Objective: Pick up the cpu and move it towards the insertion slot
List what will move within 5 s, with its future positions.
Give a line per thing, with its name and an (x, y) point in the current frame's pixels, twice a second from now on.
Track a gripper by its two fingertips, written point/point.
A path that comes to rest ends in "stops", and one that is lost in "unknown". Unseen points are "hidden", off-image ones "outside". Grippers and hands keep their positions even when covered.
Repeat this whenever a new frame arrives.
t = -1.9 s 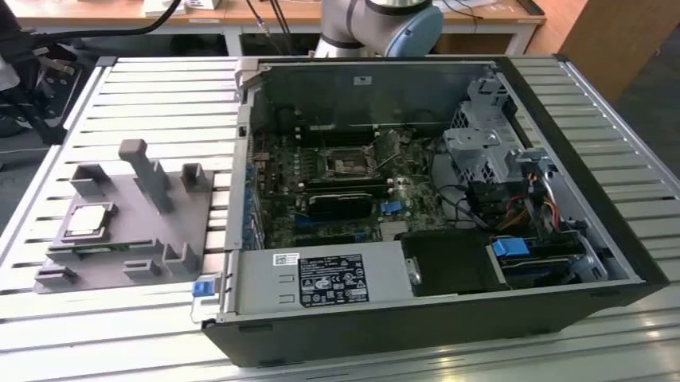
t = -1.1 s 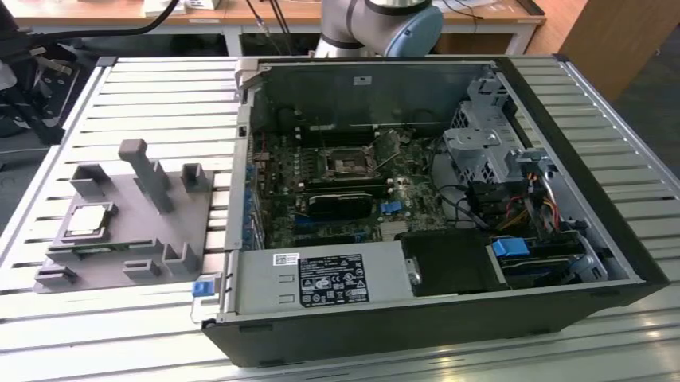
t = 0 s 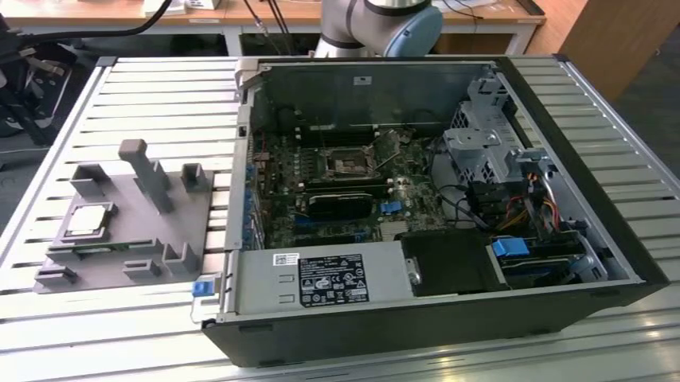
gripper: (47, 139)/(47, 139) (46, 139)/(46, 139) (47, 140)/(46, 140) (46, 143)/(46, 143) (45, 146)/(45, 146) (46, 148)/(45, 148) (47, 150)/(46, 150) (47, 151)/(47, 151) (48, 153)/(48, 153) stops

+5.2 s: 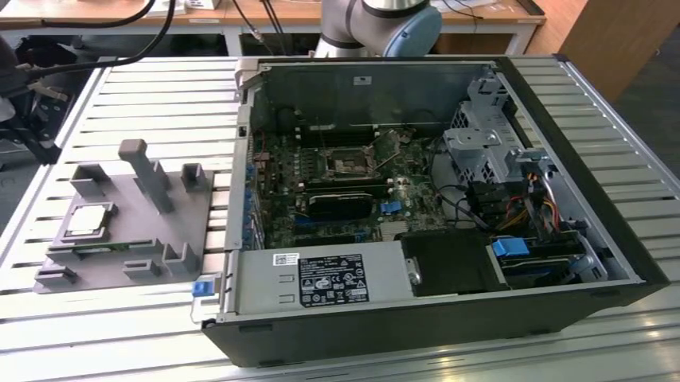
gripper: (51, 158)/(51, 158) (52, 159)/(52, 159) (54, 161)/(53, 161) (56, 164)/(55, 164) (60, 167)/(56, 167) (68, 169)/(49, 170) (76, 172)/(39, 174) (84, 175)/(35, 178) (87, 177)/(37, 180) stops

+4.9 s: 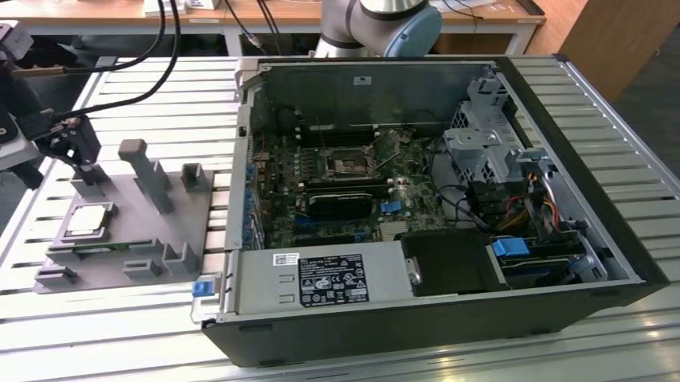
gripper: (89, 179)/(38, 182) (90, 181)/(40, 184) (91, 182)/(41, 185) (92, 183)/(42, 186) (92, 184)/(43, 187) (94, 185)/(45, 188) (94, 186)/(45, 189) (95, 188)/(46, 191) (96, 189)/(48, 192) (97, 190)/(49, 193) (99, 193)/(52, 196)

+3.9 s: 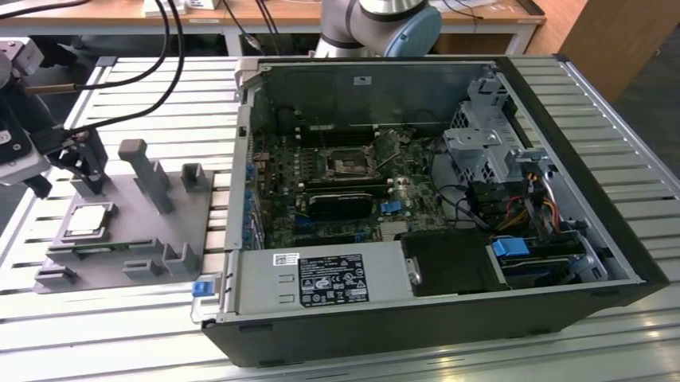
gripper: (96, 189)/(48, 192) (97, 190)/(49, 193) (99, 192)/(51, 195) (101, 195)/(53, 198) (102, 196)/(55, 200) (104, 198)/(57, 201) (103, 199)/(56, 203) stops

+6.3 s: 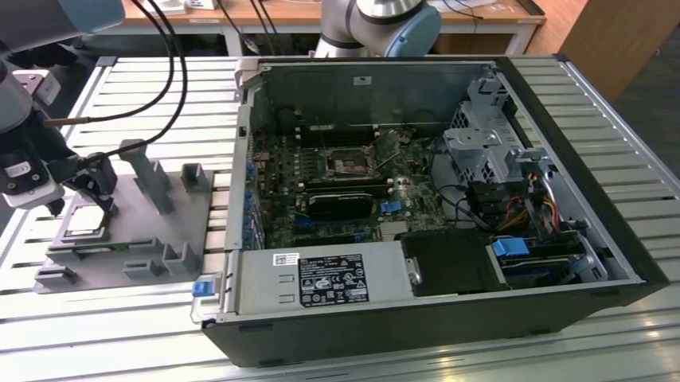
gripper: (106, 207)/(61, 209) (107, 208)/(62, 210) (108, 209)/(63, 212) (108, 211)/(64, 213) (109, 213)/(66, 215) (109, 214)/(66, 217) stops

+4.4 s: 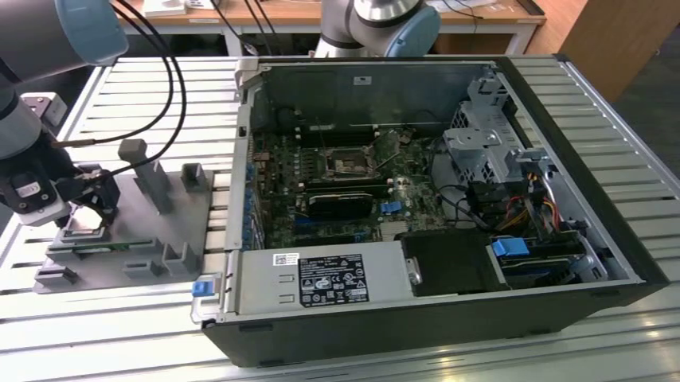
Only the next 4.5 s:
square silver CPU: (86, 220) (86, 220) (86, 220) (86, 220) (86, 220) (84, 218) (81, 215) (79, 212) stops
gripper: (109, 219)/(66, 221) (109, 220)/(66, 222) (107, 220)/(68, 222) (106, 221)/(70, 223) (105, 221)/(73, 223) (104, 221)/(72, 222) (101, 217)/(69, 219) (99, 215)/(66, 216) stops

